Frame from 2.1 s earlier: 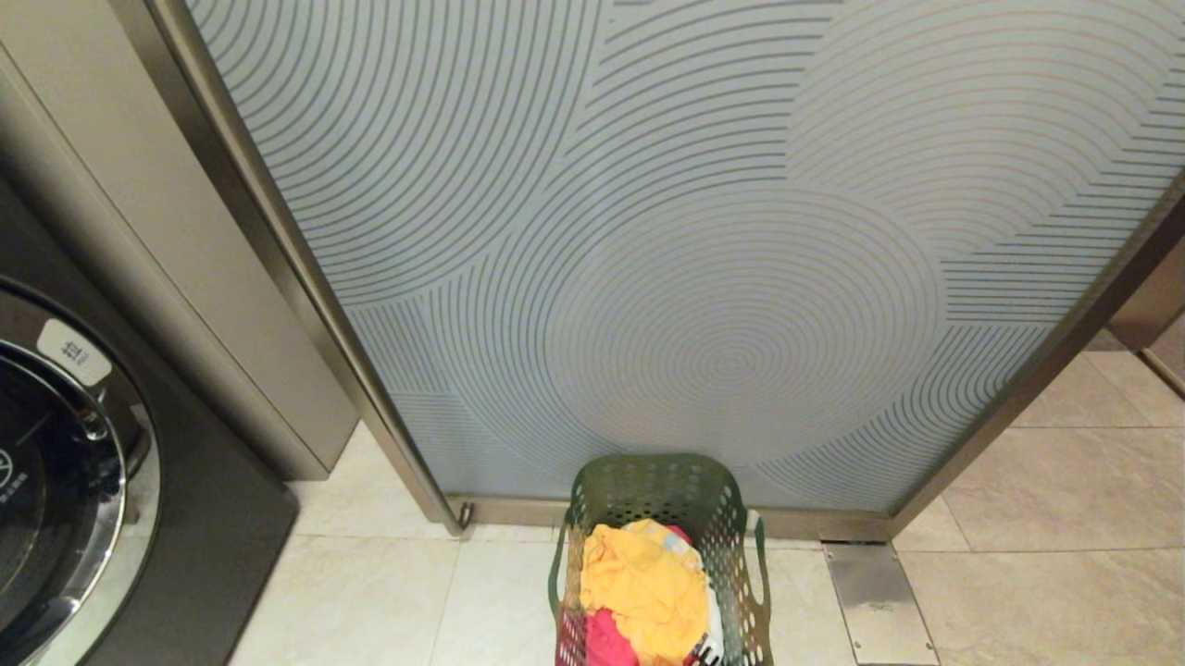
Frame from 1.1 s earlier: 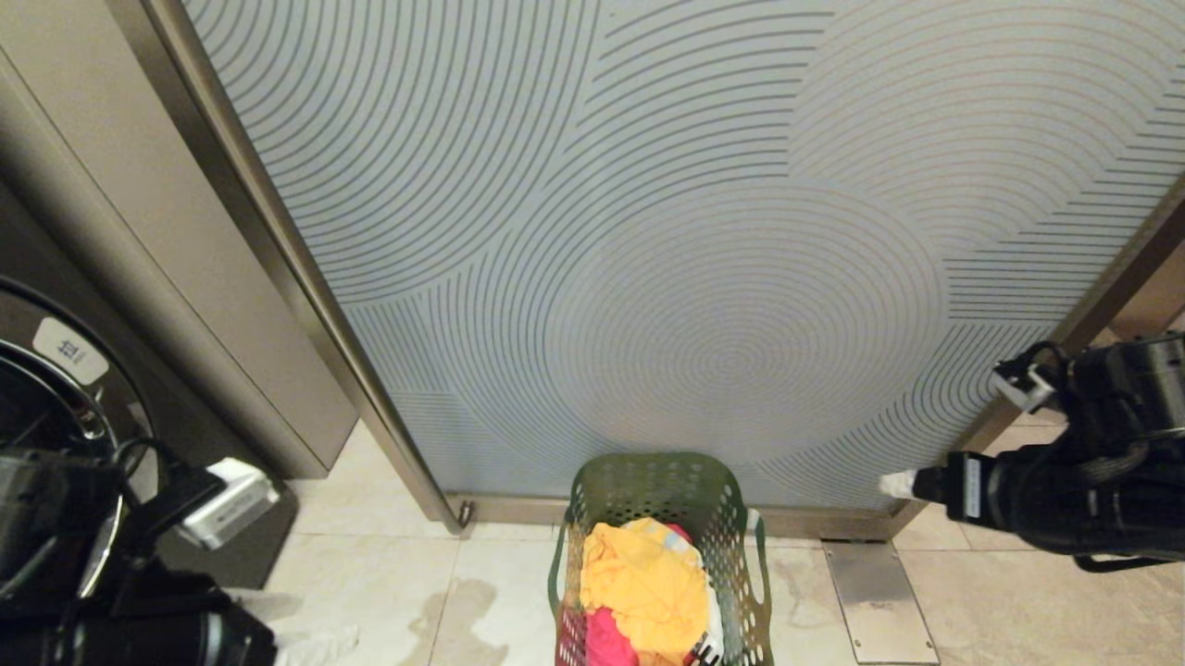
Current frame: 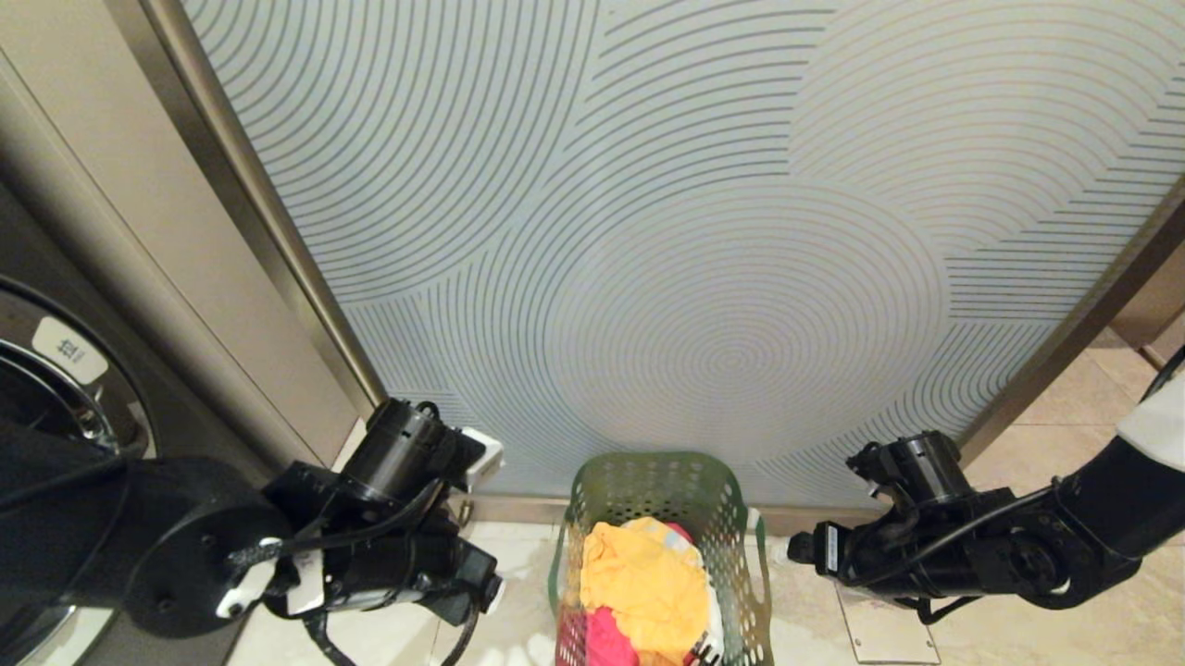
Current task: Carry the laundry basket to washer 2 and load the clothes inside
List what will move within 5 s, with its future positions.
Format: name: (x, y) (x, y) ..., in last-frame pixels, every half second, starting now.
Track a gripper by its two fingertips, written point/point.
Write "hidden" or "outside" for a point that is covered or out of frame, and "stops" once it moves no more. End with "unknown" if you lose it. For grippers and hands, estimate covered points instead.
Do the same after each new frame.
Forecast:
robot's left gripper: (431, 539)/(508, 588) (443, 531)/(522, 573) (457, 547)/(536, 582) (477, 549)/(555, 580) (487, 562)/(564, 591) (501, 550)/(575, 576) (519, 549)/(590, 574) (534, 540)/(606, 561) stops
robot's right gripper: (773, 553)/(845, 580) (767, 552)/(836, 574) (752, 534)/(816, 556) (745, 527)/(807, 542) stops

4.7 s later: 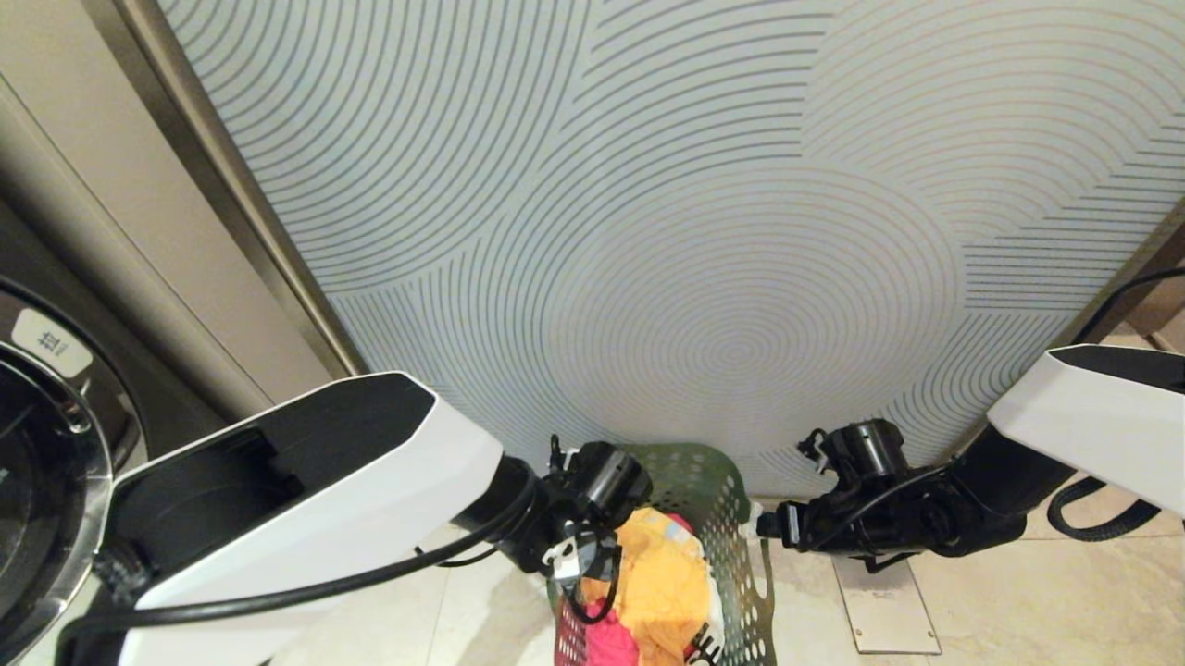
green laundry basket with clothes: (661, 573) (663, 564) (667, 555) (667, 555) (667, 555) (667, 555) (671, 554) (675, 554) (680, 553) (686, 553) (693, 553)
robot's left gripper: (532, 543)/(607, 562) (531, 539)/(606, 558) (531, 535)/(607, 553) (531, 540)/(609, 558) (539, 542)/(616, 560) (543, 543)/(620, 560) (545, 547)/(622, 565) (569, 544)/(645, 556) (583, 551)/(654, 560) (613, 558)/(621, 559) (632, 565)/(639, 566)
robot's right gripper: (744, 529)/(808, 540) (736, 525)/(799, 535) (732, 525)/(794, 536) (729, 521)/(786, 536) (720, 509)/(775, 524) (706, 485)/(758, 507) (704, 478)/(752, 506) (704, 485)/(753, 511) (704, 489)/(753, 514) (724, 502)/(735, 508) (732, 496)/(736, 498)

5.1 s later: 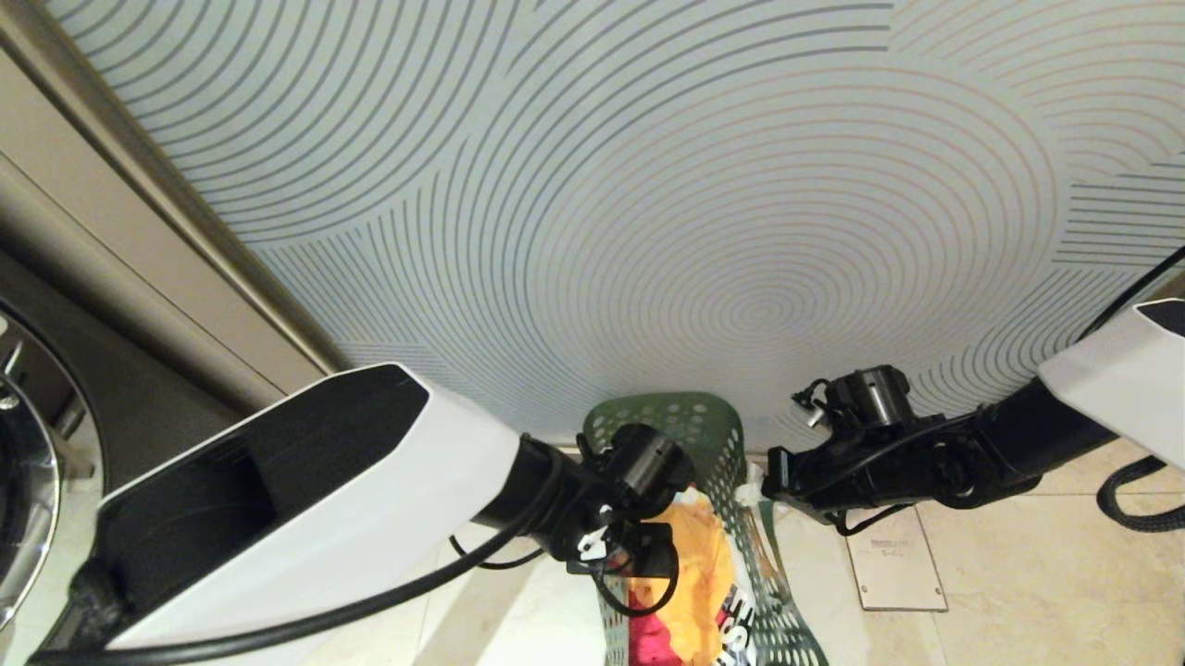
green laundry basket with clothes: (694, 553) (714, 552) (727, 556) (733, 561) (736, 561) (740, 564) (743, 569) (745, 574) (749, 578) stops
robot's left gripper: (637, 566)/(644, 566) (658, 567)/(667, 566) (647, 583)/(657, 583) (652, 586)/(663, 586) (657, 593)/(668, 593) (661, 599)/(672, 599) (658, 607)/(669, 607) (658, 613)/(669, 614) (659, 614)/(670, 615) (658, 616)/(669, 617) (648, 623)/(659, 624)
robot's right gripper: (734, 492)/(738, 494) (767, 485)/(771, 488) (807, 539)/(812, 541) (831, 549)/(836, 552) (833, 549)/(838, 551) (838, 552)/(843, 554) (841, 556)/(846, 558) (842, 563)/(847, 565) (850, 575)/(855, 576) (855, 587)/(860, 589) (856, 589)/(862, 590)

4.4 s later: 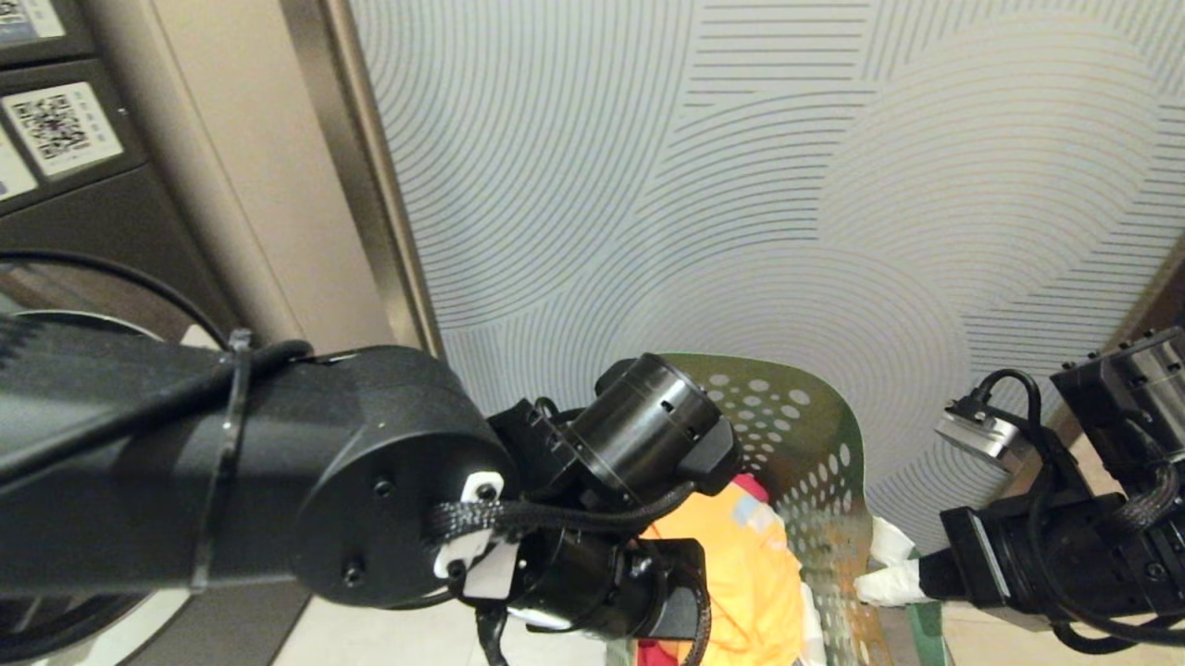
green laundry basket with clothes: (752, 581) (750, 586) (749, 591) (748, 596) (748, 599) (759, 601) (774, 602) (778, 595) (792, 579) (805, 563) (812, 550)
robot's left gripper: (658, 615)/(669, 616) (650, 622)/(661, 623) (642, 629)/(653, 630) (641, 630)/(652, 631) (642, 631)/(653, 631) (647, 638)/(658, 640) (657, 638)/(668, 639) (700, 603)/(711, 604) (723, 589)/(734, 590) (736, 568)/(747, 569) (732, 537)/(743, 538)
robot's right gripper: (855, 586)/(860, 587) (856, 588)/(861, 590) (858, 595)/(863, 597) (857, 603)/(863, 604) (860, 611)/(866, 612) (870, 618)/(875, 619) (887, 615)/(893, 616) (893, 581)/(899, 581) (893, 532)/(898, 533) (883, 510)/(889, 511) (884, 474)/(890, 476)

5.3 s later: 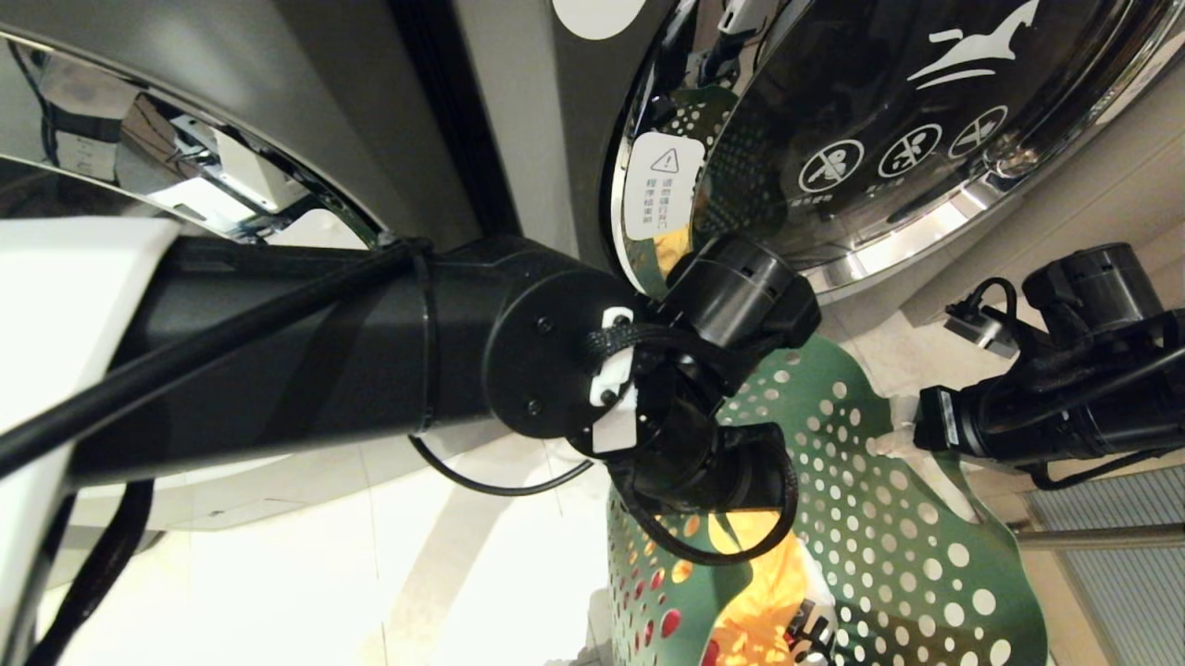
green laundry basket with clothes: (815, 542) (811, 528) (787, 492) (807, 500) (796, 507) (776, 520) (755, 525) (762, 518) stops
robot's left gripper: (731, 530)/(742, 531) (745, 504)/(758, 504) (752, 497)/(764, 498) (739, 509)/(749, 510) (702, 530)/(711, 531) (681, 540)/(688, 541) (664, 546)/(671, 547) (664, 545)/(671, 546) (619, 527)/(656, 530) (600, 513)/(665, 517) (609, 478)/(687, 477)
robot's right gripper: (878, 458)/(884, 459) (871, 428)/(877, 430) (879, 407)/(885, 409) (877, 411)/(883, 412) (858, 439)/(864, 440) (836, 469)/(842, 469) (820, 479)/(826, 479) (814, 448)/(819, 448) (816, 459)/(821, 459) (818, 464)/(823, 464) (814, 450)/(830, 448)

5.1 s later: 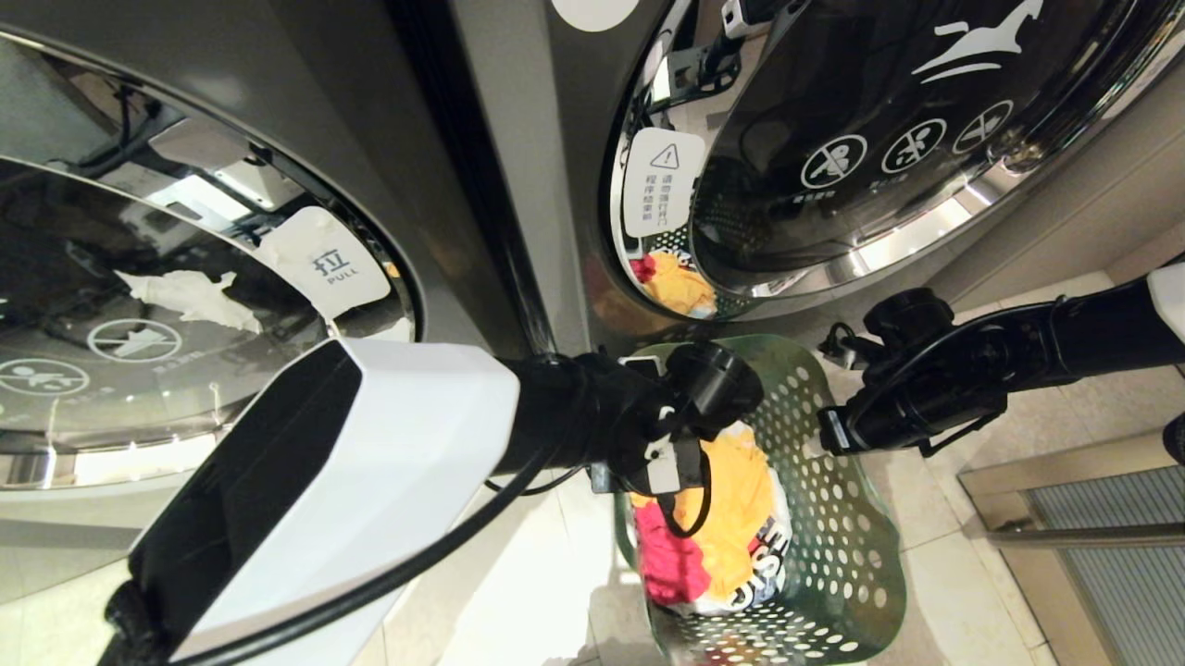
green laundry basket with clothes: (757, 512) (777, 507) stops
robot's left gripper: (608, 472)/(688, 471) (603, 424)/(695, 414) (608, 405)/(710, 392) (613, 395)/(720, 381) (558, 430)/(683, 422) (416, 514)/(572, 533) (199, 498)/(307, 482) outside outside outside outside
robot's right gripper: (810, 450)/(833, 448) (812, 440)/(862, 428) (827, 430)/(892, 415) (862, 444)/(938, 426) (903, 500)/(987, 471) (958, 567)/(1020, 537) (1098, 523)/(1103, 523) outside outside outside outside

